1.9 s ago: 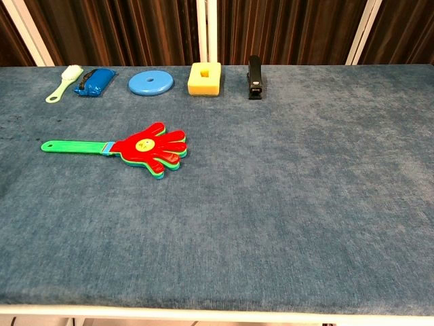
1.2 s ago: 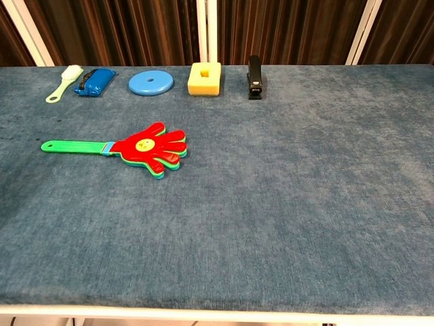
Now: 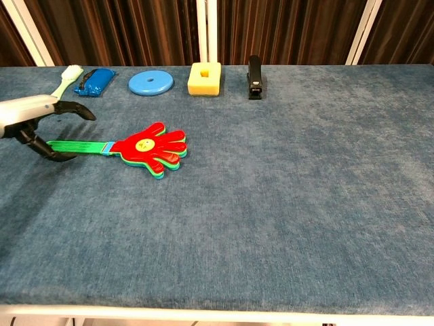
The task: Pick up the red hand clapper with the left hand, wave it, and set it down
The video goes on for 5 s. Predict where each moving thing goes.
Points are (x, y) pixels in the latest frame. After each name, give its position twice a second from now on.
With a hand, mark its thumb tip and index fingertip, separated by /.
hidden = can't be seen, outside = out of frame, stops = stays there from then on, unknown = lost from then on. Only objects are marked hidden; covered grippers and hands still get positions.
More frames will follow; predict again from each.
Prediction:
red hand clapper with green handle: (130, 148) (130, 148) (130, 148) (131, 145) (136, 129) (124, 73) (83, 31) (45, 7) (17, 2) (13, 2) (50, 13)
left robot hand: (77, 156)/(96, 120) (92, 160)/(108, 132) (102, 158)/(113, 138) (107, 153)/(114, 137) (112, 137)/(116, 120) (101, 90)/(100, 73) (77, 56)/(73, 42) (74, 35)/(64, 24) (71, 29)/(56, 18) (73, 31)/(44, 10) (59, 32)/(44, 15)

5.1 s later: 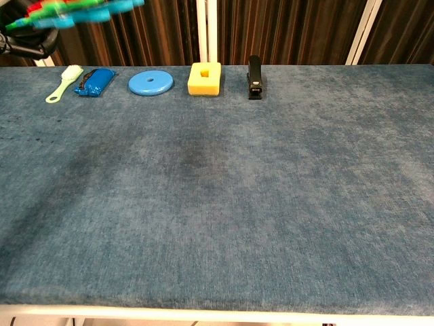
red hand clapper with green handle: (60, 16) (71, 62) (3, 17) (1, 14) (63, 73) hidden hidden (66, 77) hidden hidden (44, 83)
left robot hand: (56, 33)/(45, 17) (41, 67)/(46, 39) (24, 8)/(30, 12) (33, 8)/(31, 17) (39, 82)/(50, 39) outside outside (41, 81)/(52, 37) outside outside (19, 91)/(35, 58)

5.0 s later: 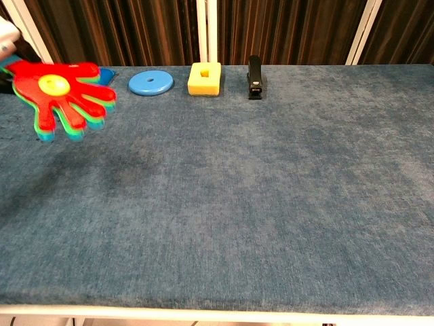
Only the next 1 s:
red hand clapper with green handle: (44, 83) (71, 88) (95, 137)
left robot hand: (19, 91)/(35, 58) (60, 111)/(62, 76) (79, 147)/(87, 122)

